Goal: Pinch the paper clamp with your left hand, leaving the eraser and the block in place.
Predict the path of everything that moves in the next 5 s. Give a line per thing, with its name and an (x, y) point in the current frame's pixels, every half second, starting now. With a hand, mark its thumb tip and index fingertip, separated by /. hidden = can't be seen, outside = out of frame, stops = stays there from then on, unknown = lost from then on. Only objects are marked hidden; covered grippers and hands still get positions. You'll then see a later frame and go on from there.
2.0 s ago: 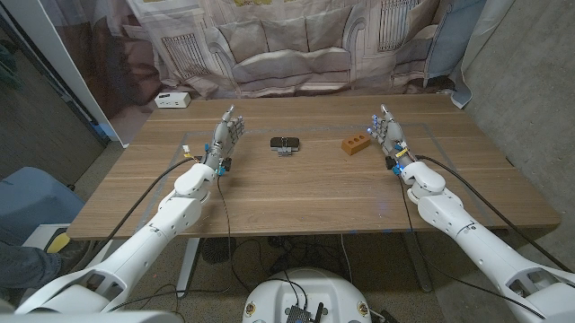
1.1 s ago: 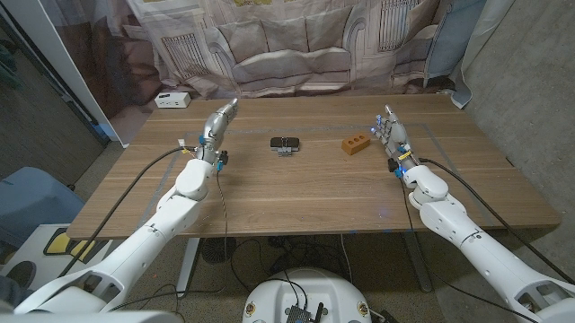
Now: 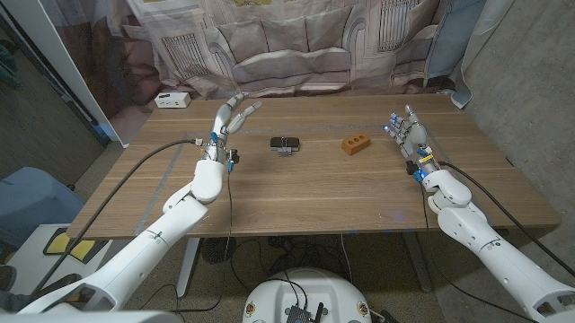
left robot hand: (261, 103)/(248, 93) (265, 106)/(250, 91) (264, 110)/(252, 91) (268, 114)/(258, 94) (272, 119)/(264, 97) (273, 121)/(269, 100) (272, 125)/(274, 104) (273, 130)/(277, 110) (275, 137)/(281, 117) (278, 142)/(283, 122) (279, 145)/(285, 124)
right robot hand: (407, 106)/(394, 115) (410, 103)/(396, 112) (413, 101)/(399, 110) (414, 102)/(400, 110) (416, 102)/(400, 110) (416, 101)/(402, 109) stops

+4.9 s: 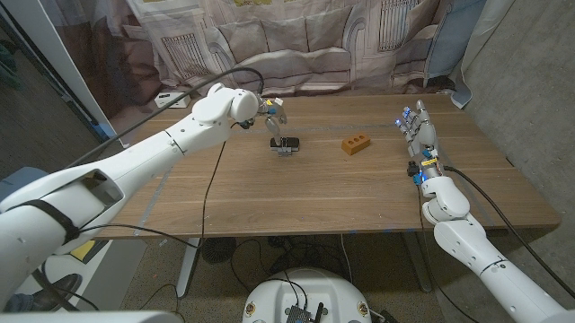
left robot hand: (279, 144)/(285, 124) (280, 148)/(285, 127) (282, 150)/(287, 131) (282, 150)/(287, 132) (282, 151)/(287, 135) (282, 151)/(287, 136) (283, 151)/(287, 137) stops

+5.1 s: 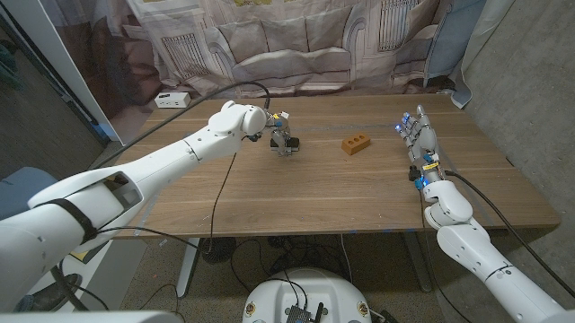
grey binder clip: (285, 149) (285, 149) (285, 149) (285, 149) (285, 150) (285, 150) (285, 146) (286, 142) (287, 137) stops
left robot hand: (284, 153)/(287, 142) (283, 153)/(287, 143) (283, 152)/(287, 143) (284, 151)/(287, 143) (284, 151)/(287, 143) (285, 151)/(287, 144) (285, 147)/(288, 139) (286, 142)/(289, 135) (287, 138)/(290, 130) stops

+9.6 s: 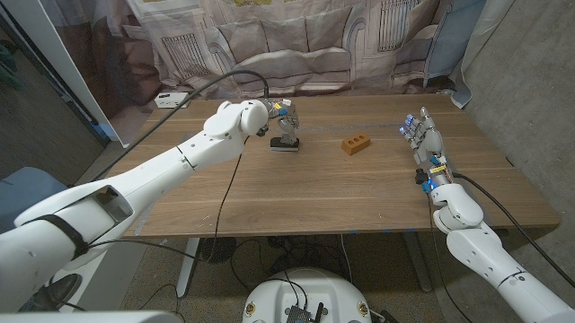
grey binder clip: (288, 137) (293, 143) (298, 148) (302, 153) stops
left robot hand: (289, 138)/(293, 131) (294, 143)/(298, 136) (299, 148)/(303, 142) (304, 153)/(306, 146) (306, 156)/(309, 148) (308, 157)/(310, 149) (309, 159)/(312, 151) (306, 158)/(309, 150) (305, 157)/(309, 146) (307, 153)/(311, 138) (309, 144)/(310, 127)

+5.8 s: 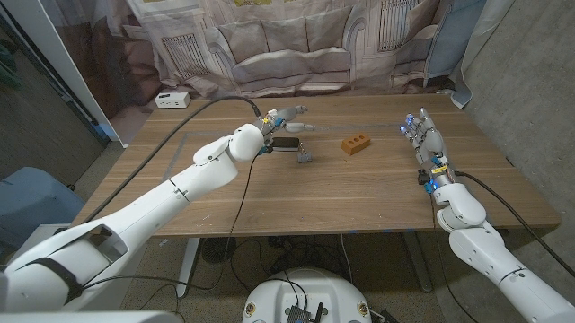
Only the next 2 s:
left robot hand: (314, 128)/(307, 109) (313, 118)/(301, 101) (302, 109)/(290, 95) (287, 101)/(277, 93) (272, 93)/(266, 92)
right robot hand: (422, 109)/(410, 116) (420, 109)/(406, 116) (416, 107)/(402, 113) (410, 106)/(397, 111) (408, 104)/(395, 110)

